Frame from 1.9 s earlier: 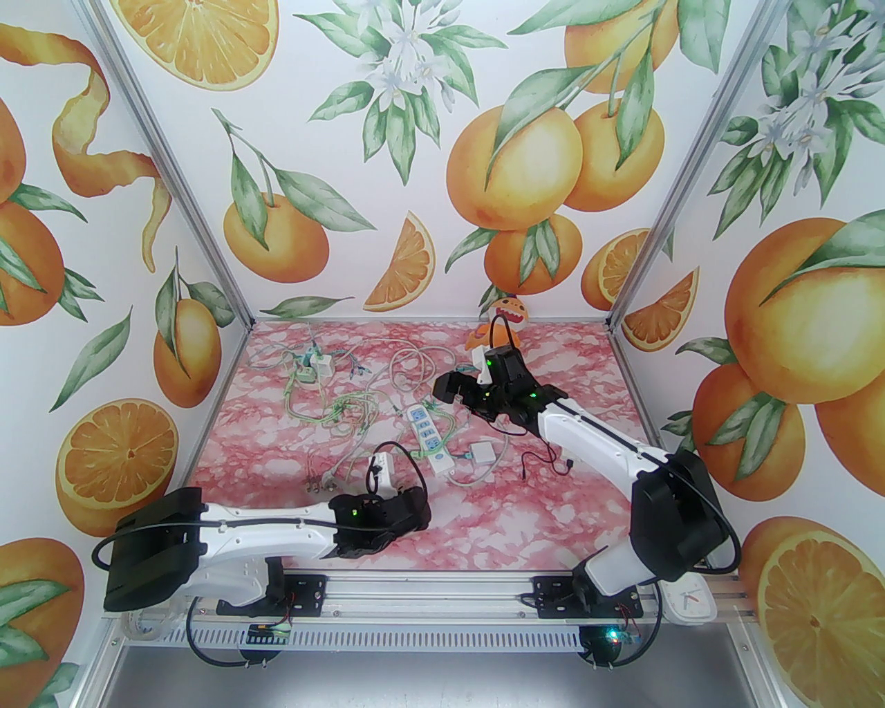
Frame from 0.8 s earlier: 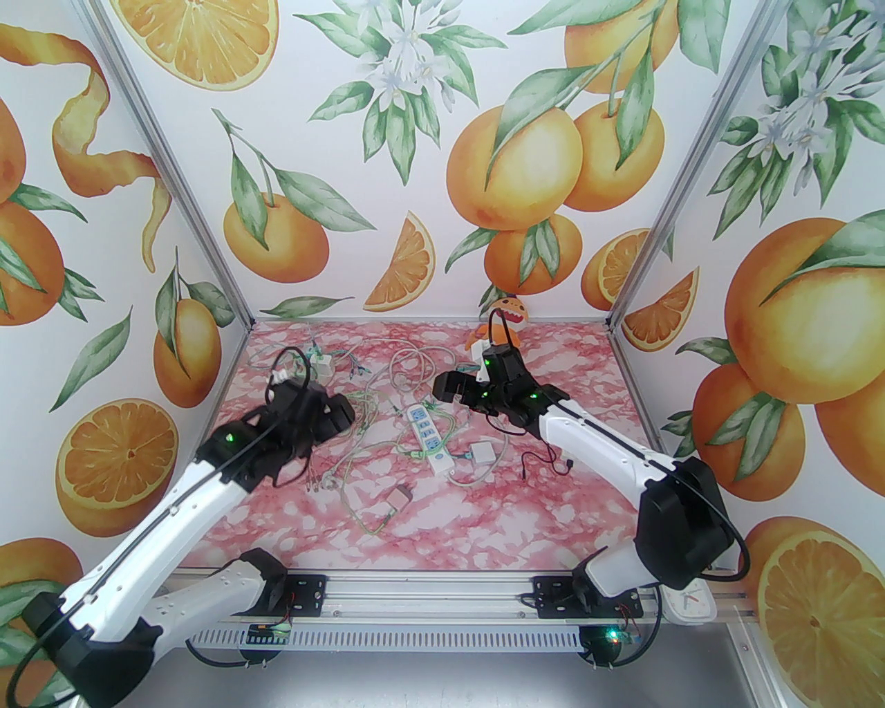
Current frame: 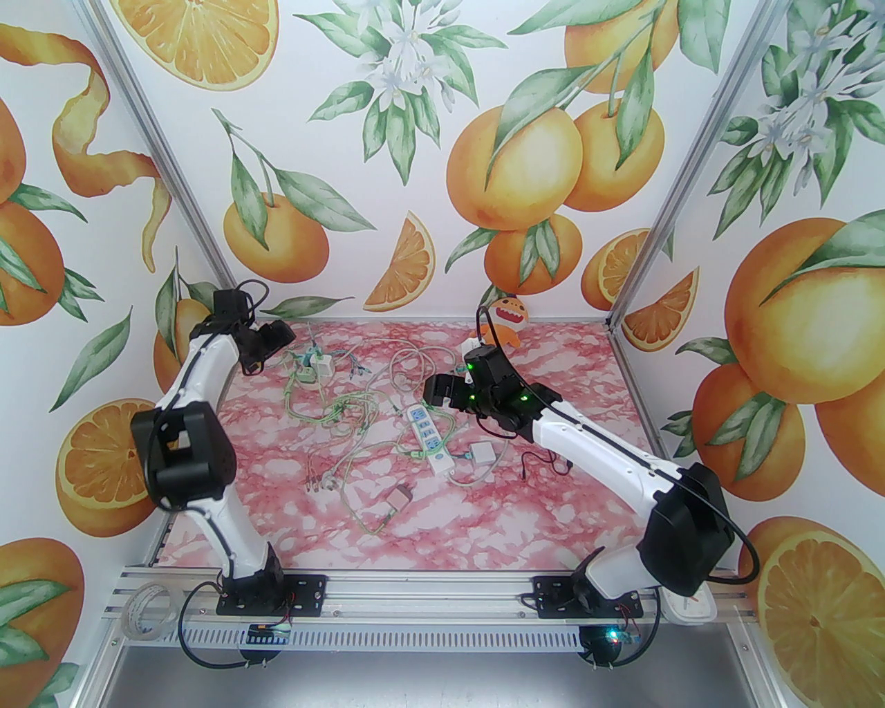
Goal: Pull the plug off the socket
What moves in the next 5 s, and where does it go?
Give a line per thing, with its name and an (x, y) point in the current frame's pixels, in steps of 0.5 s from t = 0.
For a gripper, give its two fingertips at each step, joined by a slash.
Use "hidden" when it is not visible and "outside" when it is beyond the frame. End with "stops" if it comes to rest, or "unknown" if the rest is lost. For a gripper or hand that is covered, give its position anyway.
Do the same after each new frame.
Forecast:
white charger plug: (324, 366) (324, 366) (336, 372) (357, 380) (377, 389) stops
power strip with teal plugs: (311, 365) (311, 365) (324, 369) (344, 377) (365, 384) stops
left gripper: (289, 329)/(295, 340) (294, 336)/(299, 345) (308, 340)/(313, 348) (327, 342)/(332, 351) (346, 344)/(351, 353) (350, 363)/(354, 374) (344, 391)/(348, 403) (339, 395)/(343, 408) stops
right gripper: (426, 400)/(430, 382) (425, 400)/(429, 382) (421, 400)/(424, 383) (414, 401)/(415, 385) (408, 402)/(407, 386) (396, 401)/(395, 387) (381, 399)/(382, 385) (373, 394)/(376, 380) (374, 394)/(376, 380) (386, 391)/(383, 378) (384, 395)/(382, 382)

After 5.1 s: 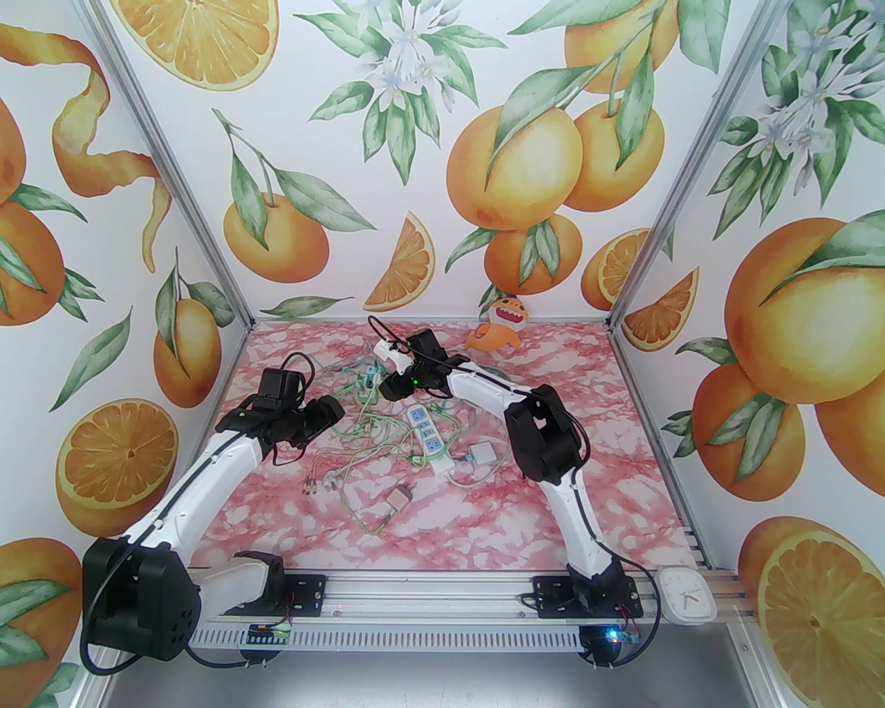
white charger plug: (379, 389) (370, 394) (363, 397) (361, 395) (361, 394) (360, 395) (358, 396) stops
power strip with teal plugs: (371, 386) (362, 391) (355, 394) stops
right gripper: (383, 397)/(382, 383) (374, 405)/(375, 392) (364, 410)/(369, 397) (361, 409)/(368, 395) (359, 409)/(368, 395) (359, 408)/(368, 395) (357, 408)/(366, 395) (353, 409)/(363, 395) (357, 408)/(367, 395) (355, 409)/(364, 395) (351, 405)/(361, 392)

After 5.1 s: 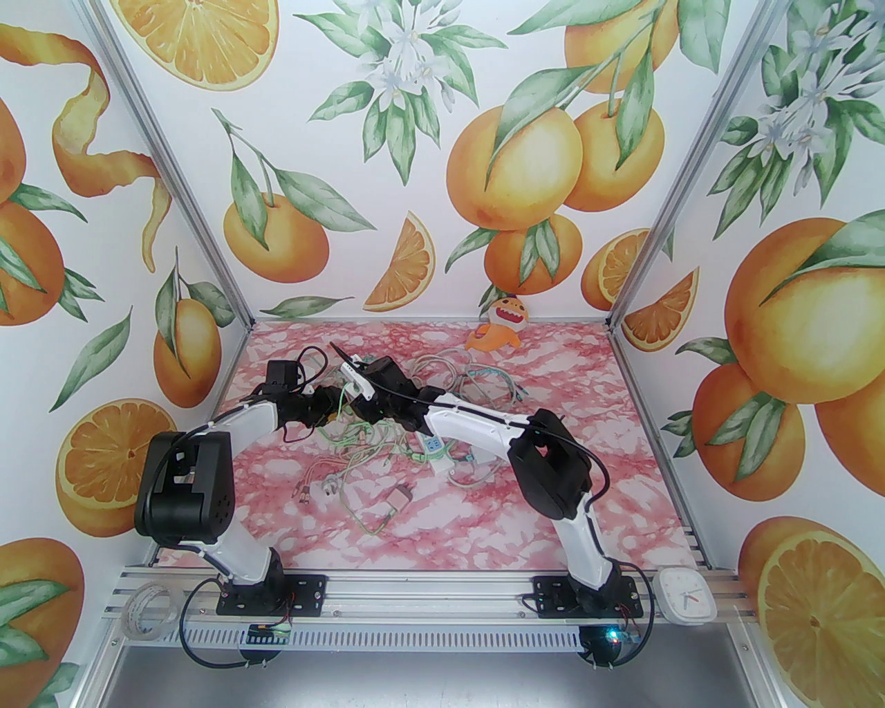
white charger plug: (353, 393) (361, 389) (391, 389) (428, 416) (497, 427) (541, 397) hidden hidden hidden hidden hidden
left gripper: (342, 393)/(337, 413) (341, 390)/(338, 410) (340, 384)/(343, 402) (339, 380)/(343, 398) (339, 380)/(343, 398) (339, 379)/(343, 397) stops
right gripper: (350, 404)/(361, 391) (358, 398)/(369, 387) (383, 393)/(398, 385) (421, 422)/(437, 414) (488, 433)/(505, 427) (532, 406)/(550, 402) (485, 456)/(500, 446) (442, 490)/(453, 477) (420, 505)/(429, 489) (402, 480)/(411, 465) (382, 434)/(392, 423)

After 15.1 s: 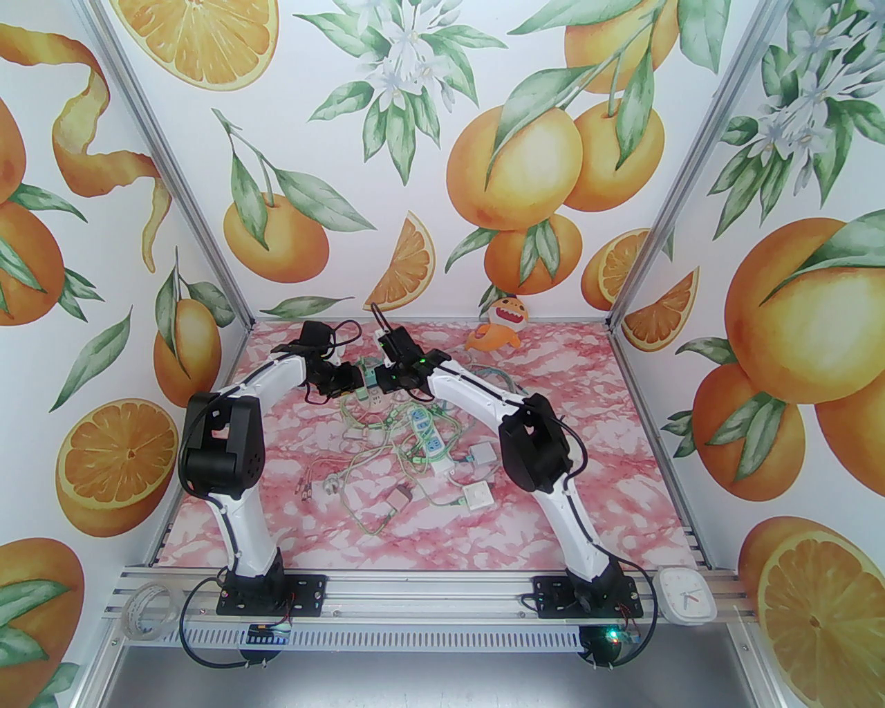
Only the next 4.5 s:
right gripper: (376, 382)/(382, 369) (358, 383)/(365, 369) (373, 386)/(380, 373) (371, 380)/(378, 368) (369, 376)/(376, 364) (370, 380)/(377, 367) stops

